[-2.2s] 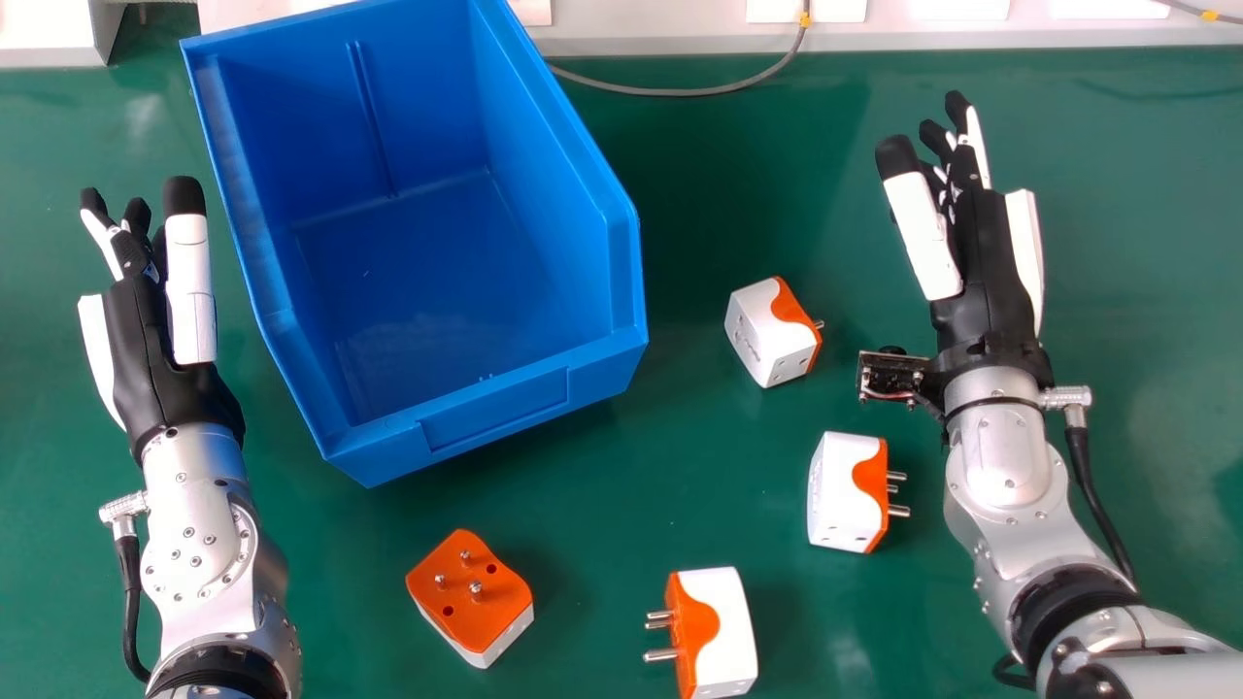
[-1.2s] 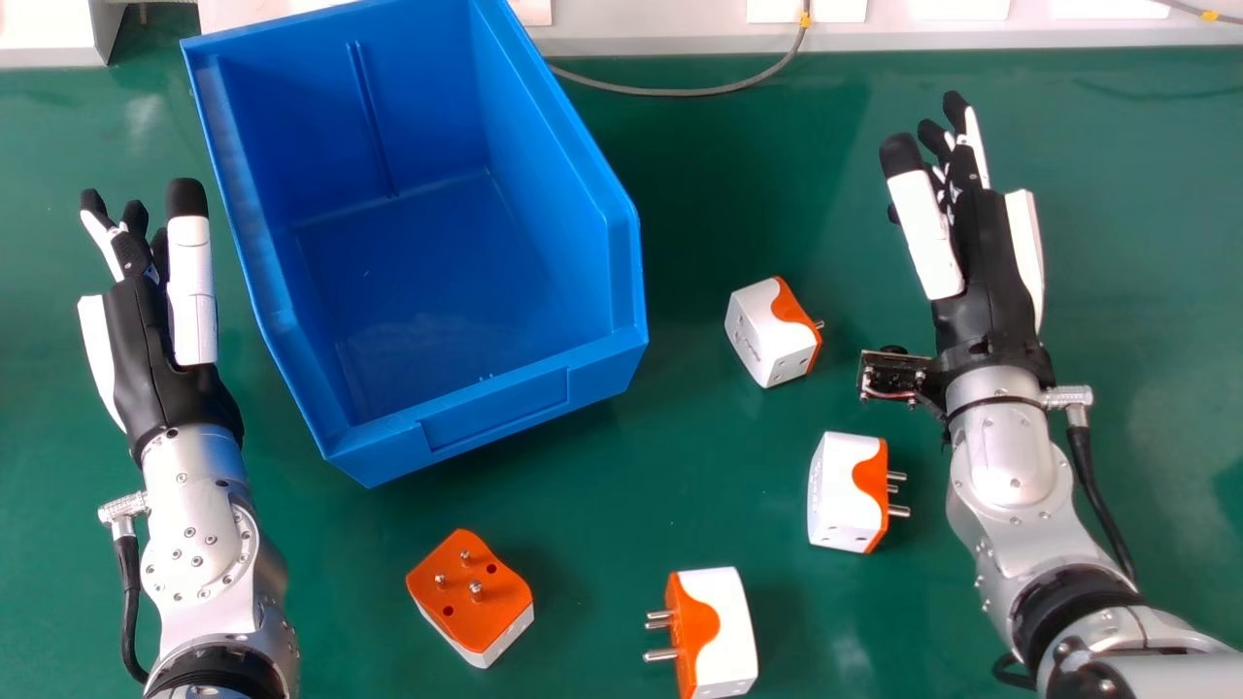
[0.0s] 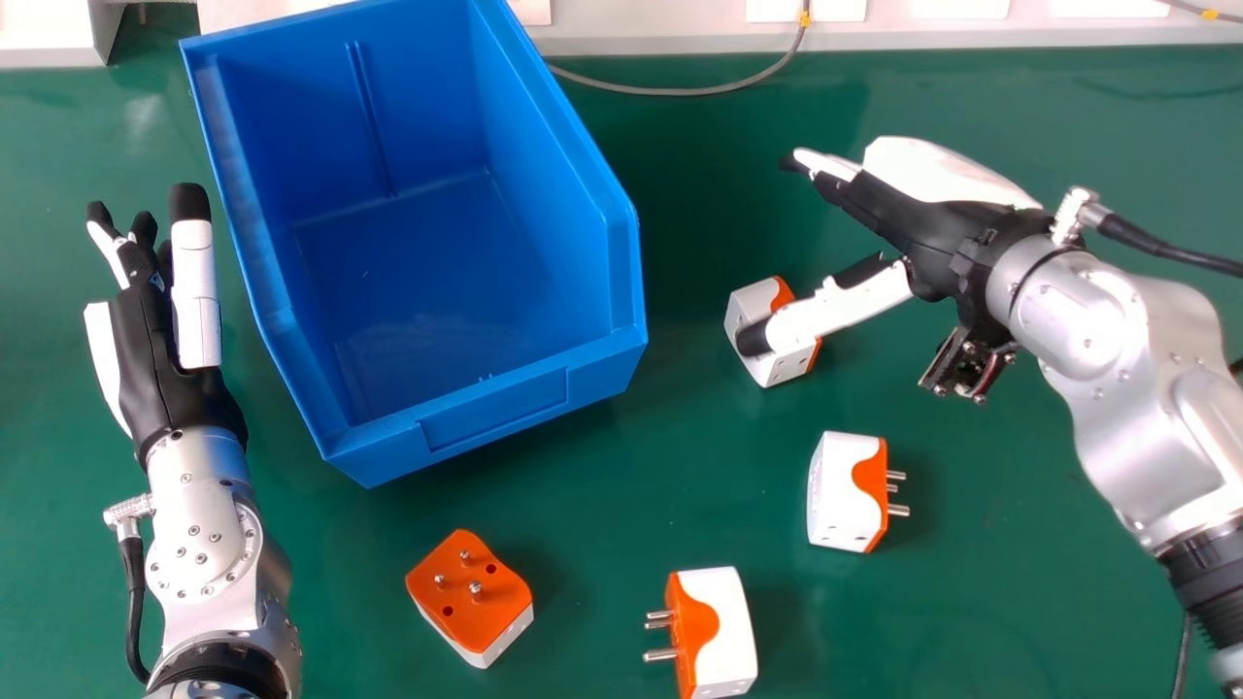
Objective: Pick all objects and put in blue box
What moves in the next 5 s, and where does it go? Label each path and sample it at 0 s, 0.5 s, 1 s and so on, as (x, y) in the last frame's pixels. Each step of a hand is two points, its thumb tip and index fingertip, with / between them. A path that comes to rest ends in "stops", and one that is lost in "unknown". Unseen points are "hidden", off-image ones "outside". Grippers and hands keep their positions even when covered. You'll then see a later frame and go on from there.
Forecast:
right robot hand: (744, 344)/(787, 161) (744, 414)/(773, 200) (750, 423)/(750, 200) (744, 417)/(736, 188) (744, 419)/(721, 206) (750, 421)/(717, 231) (750, 421)/(707, 225) (752, 421)/(723, 272) (755, 414)/(732, 289) (752, 413)/(735, 299) (749, 403)/(738, 298)

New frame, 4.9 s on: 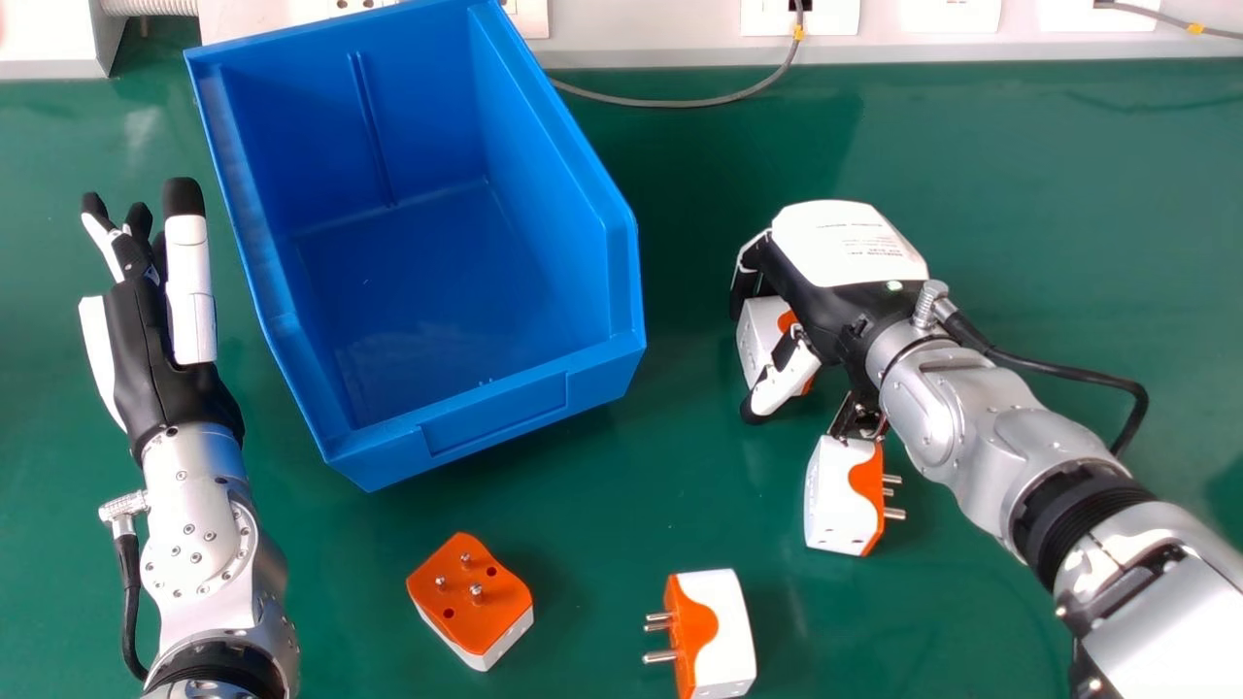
white and orange plug adapter: (777, 346) (778, 304) (777, 231) (797, 142) (719, 114) (578, 121) (491, 133) (486, 154) (481, 176) (454, 200) (393, 229)
left robot hand: (181, 186)/(161, 239) (185, 188)/(164, 240) (183, 192)/(161, 245) (192, 190)/(171, 243) (198, 190)/(177, 243) (206, 189)/(183, 244) (210, 188)/(186, 244) stops
right robot hand: (750, 412)/(738, 307) (748, 369)/(739, 264) (738, 303)/(738, 186) (736, 231)/(752, 71) (656, 217)/(666, 33) (526, 232)/(509, 43) (453, 245)/(415, 63) (464, 256)/(414, 98) (475, 267)/(412, 134) (490, 270)/(400, 117) (512, 262)/(371, 23)

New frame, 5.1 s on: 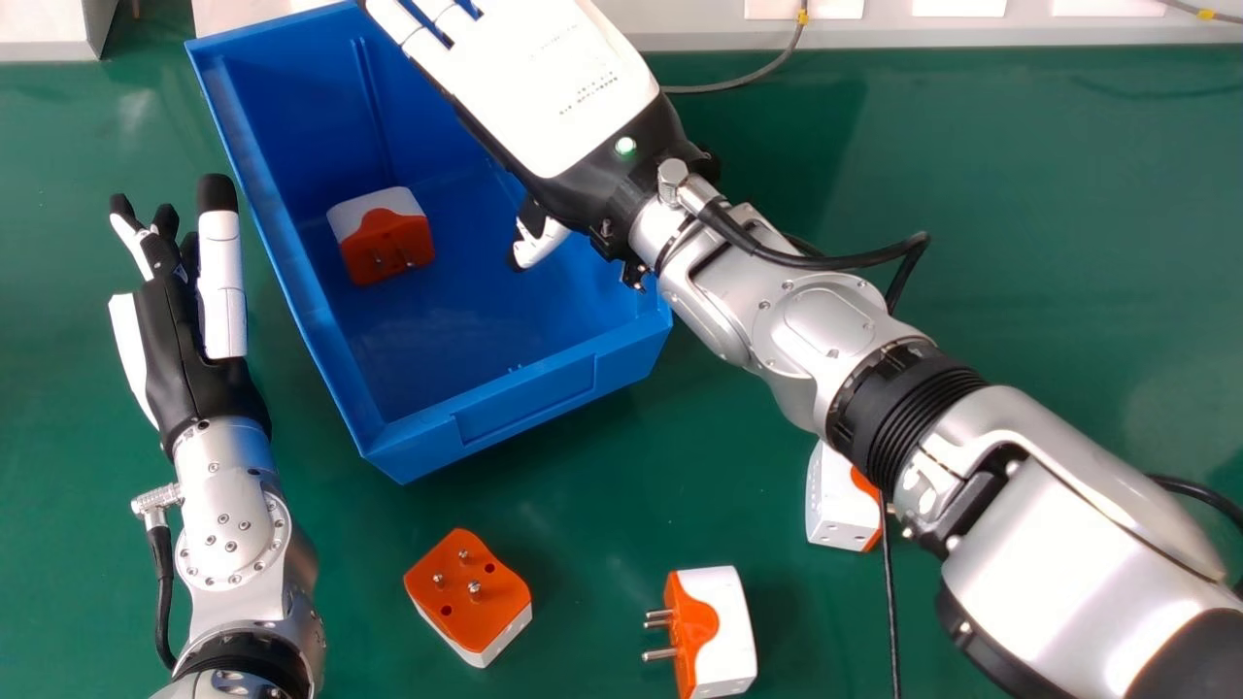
left robot hand: (216, 184)/(192, 239) (216, 185)/(192, 240) (218, 186)/(192, 241) (218, 180)/(192, 235) (215, 176)/(190, 230) (209, 175)/(186, 230) (207, 177)/(184, 231) (206, 177)/(183, 232) (204, 177)/(183, 233) (198, 176)/(177, 233) (192, 175)/(171, 233)
right robot hand: (517, 260)/(365, 4) (553, 275)/(461, 0) (633, 309)/(633, 0) (789, 426)/(787, 117) (862, 513)/(850, 212) (823, 547)/(791, 274) (826, 566)/(793, 319) (837, 588)/(796, 352) (849, 610)/(798, 384) (851, 590)/(791, 371) (853, 571)/(785, 357)

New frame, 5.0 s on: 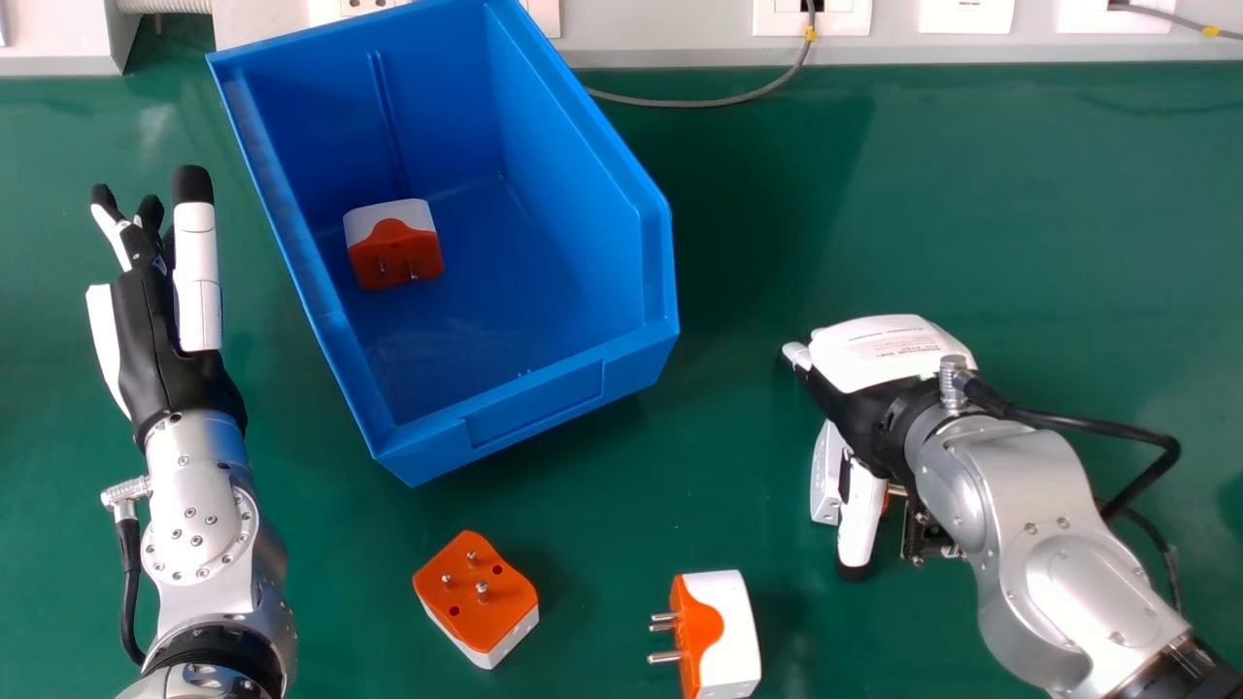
white and orange plug adapter: (853, 472) (854, 470) (856, 467) (858, 464) (854, 483) (850, 467) (855, 383) (725, 271) (622, 199) (533, 137) (502, 135)
right robot hand: (853, 571)/(785, 357) (854, 563)/(791, 375) (855, 549)/(803, 398) (857, 534)/(816, 421) (852, 555)/(809, 439) (848, 543)/(808, 419) (846, 469)/(810, 327) (714, 371)/(675, 204) (620, 297)/(569, 133) (542, 229)/(476, 77) (520, 219)/(445, 82)

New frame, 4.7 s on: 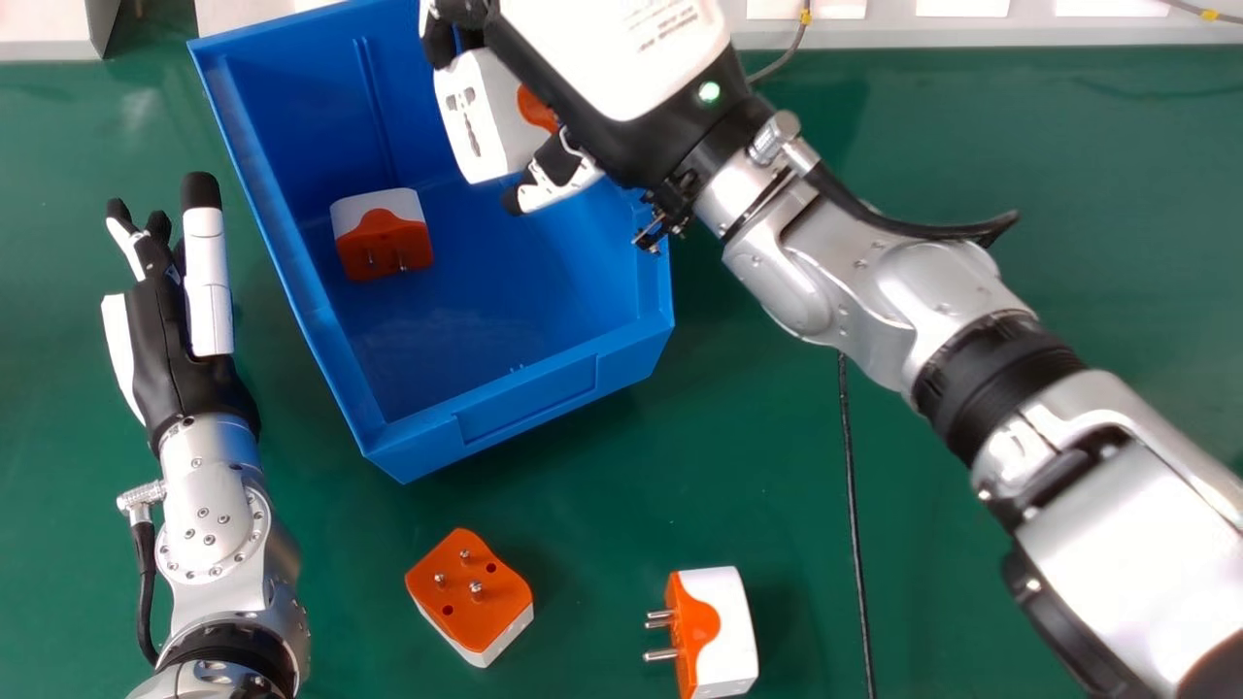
white and orange plug adapter: (497, 113) (505, 150) (522, 157) (544, 301) (550, 307) stops
right robot hand: (511, 202)/(439, 54) (526, 231)/(449, 101) (542, 221)/(468, 111) (497, 227)/(388, 0) (604, 358)/(509, 71) (709, 516)/(607, 171) (757, 697)/(599, 377) (751, 697)/(580, 472) (769, 697)/(585, 512) (787, 697)/(621, 542) (772, 697)/(614, 569)

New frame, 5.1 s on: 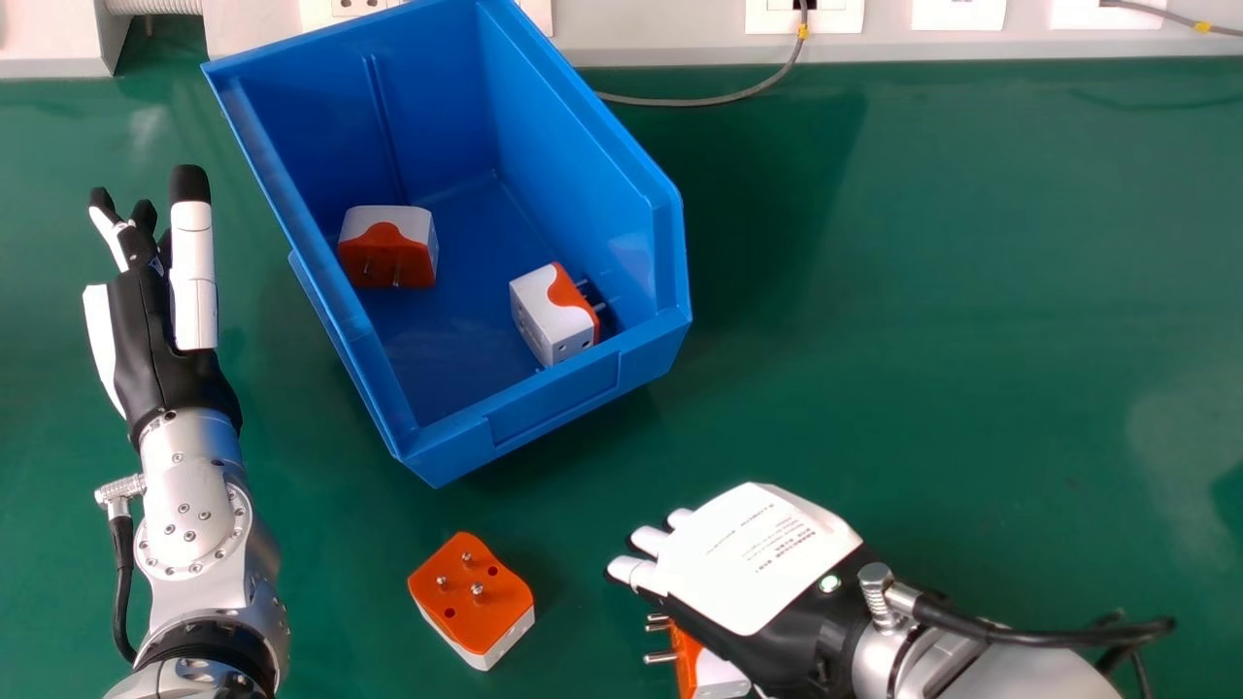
white and orange plug adapter: (709, 633) (709, 633) (709, 633) (711, 643) (714, 655) (720, 605) (707, 472) (664, 350) (580, 202) (513, 97) (517, 113)
right robot hand: (767, 697)/(610, 575) (761, 697)/(611, 586) (749, 697)/(606, 587) (734, 697)/(616, 616) (723, 697)/(630, 646) (713, 660)/(642, 591) (679, 559)/(628, 442) (623, 451)/(576, 313) (531, 313)/(483, 161) (474, 194)/(429, 56) (486, 198)/(425, 70)

